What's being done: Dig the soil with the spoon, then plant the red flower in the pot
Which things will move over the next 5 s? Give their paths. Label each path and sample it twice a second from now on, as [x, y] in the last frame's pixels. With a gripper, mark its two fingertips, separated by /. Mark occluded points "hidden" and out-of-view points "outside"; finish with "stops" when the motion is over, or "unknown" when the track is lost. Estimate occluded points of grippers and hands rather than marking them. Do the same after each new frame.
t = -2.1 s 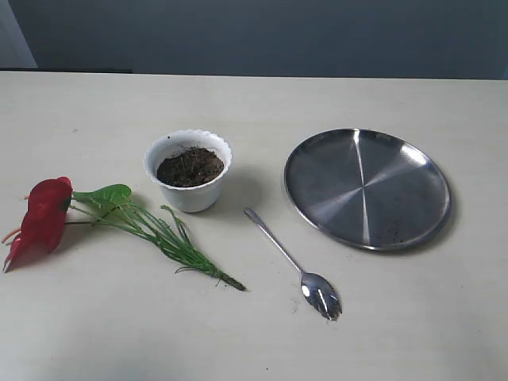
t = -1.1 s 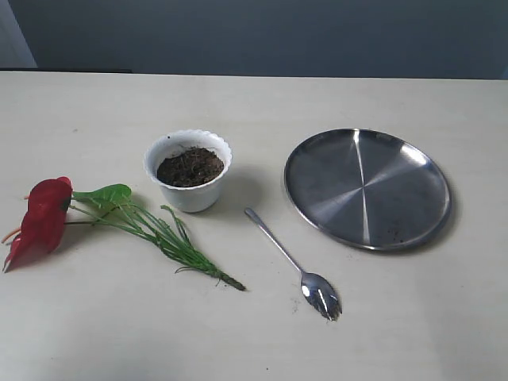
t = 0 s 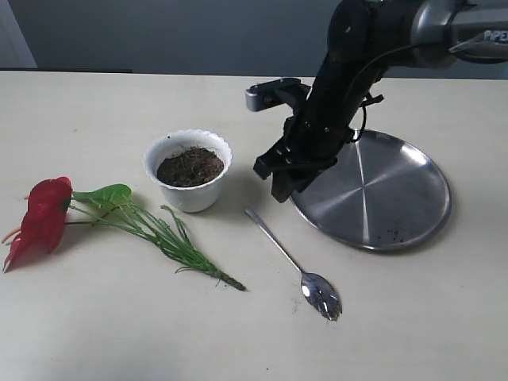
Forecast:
metal spoon: [298, 268] [298, 268] [298, 268] [298, 268] [307, 266] [296, 218] [226, 129] [185, 106] [172, 112] [171, 106] [173, 114]
robot's right gripper: [275, 198]/[295, 189] [264, 222]/[283, 212] [257, 236]/[275, 223] [257, 234]/[275, 221] [262, 235]/[266, 232] [251, 190]/[255, 187] [193, 25]/[200, 23] [149, 45]/[155, 44] [152, 64]/[158, 62] [149, 47]/[155, 45] [152, 62]/[157, 60]

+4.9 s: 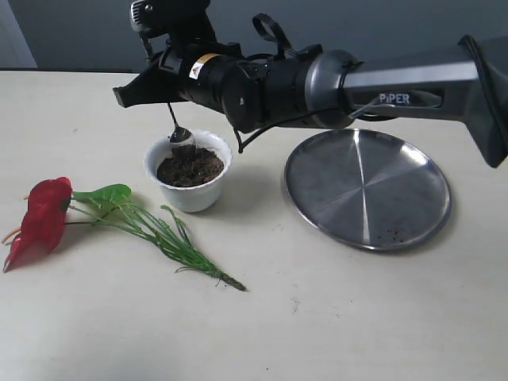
metal spoon: [173, 117] [171, 108] [173, 111] [174, 117] [175, 117] [173, 105] [175, 82] [228, 99] [347, 140] [367, 176] [373, 178]
robot's right gripper: [153, 66]/[158, 64] [150, 53]/[155, 51] [152, 58]/[157, 56] [154, 69]/[160, 67] [145, 21]/[151, 19] [153, 67]/[159, 64] [143, 5]/[149, 3] [207, 26]/[213, 24] [326, 92]/[331, 91] [332, 130]/[336, 129] [345, 151]/[350, 149]

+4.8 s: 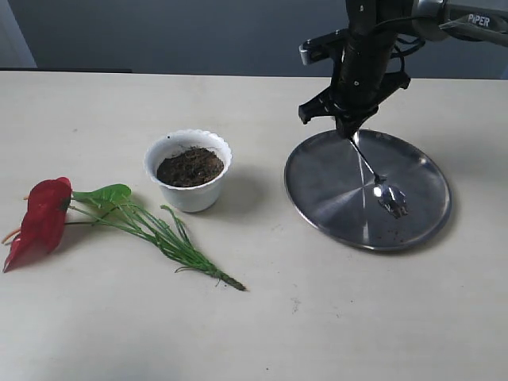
metal spoon: [375, 175] [371, 183] [367, 191] [365, 196] stops
red flower with green stems: [110, 225] [110, 225] [110, 225] [110, 225] [110, 225] [110, 225] [110, 225] [110, 225] [106, 227] [102, 228] [97, 226]
white pot of soil: [189, 170] [189, 170] [189, 170] [189, 170] [189, 170] [189, 170] [189, 169] [190, 166] [197, 165] [200, 163] [196, 160]
robot's right gripper: [343, 135]/[347, 133] [343, 156]/[347, 154] [342, 157]/[346, 155] [338, 156]/[354, 149] [218, 102]/[234, 100] [156, 236]/[180, 211] [161, 258]/[188, 228] [152, 258]/[180, 228] [163, 269]/[188, 238] [160, 284]/[183, 250] [148, 258]/[170, 224]

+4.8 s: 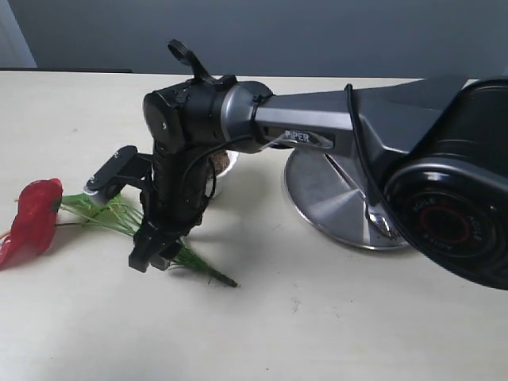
red flower with green stems: [99, 225] [94, 226] [90, 227] [90, 226] [91, 224] [70, 147] [68, 17] [130, 0] [177, 5] [180, 27] [180, 41]
robot's right gripper: [157, 271]/[179, 237] [150, 264]/[173, 230] [133, 274]/[157, 238] [140, 263]/[163, 227] [146, 260]/[162, 234] [109, 218]/[115, 211] [69, 40]/[80, 37] [134, 20]/[145, 18] [177, 52]/[187, 51] [183, 79]/[192, 78] [185, 92]/[193, 91]

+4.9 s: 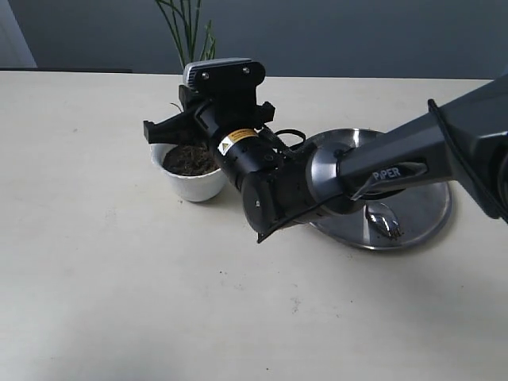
red flower with green stems: [180, 40] [180, 45] [179, 51] [179, 56] [176, 56] [165, 57] [147, 62] [131, 65] [128, 65] stops
robot's right gripper: [185, 92]/[193, 91] [186, 103]/[195, 101] [188, 121]/[196, 119] [187, 126]/[195, 125] [186, 127]/[195, 126] [180, 132]/[195, 129] [165, 137]/[200, 130] [160, 95]/[199, 87] [268, 60]/[268, 60] outside outside

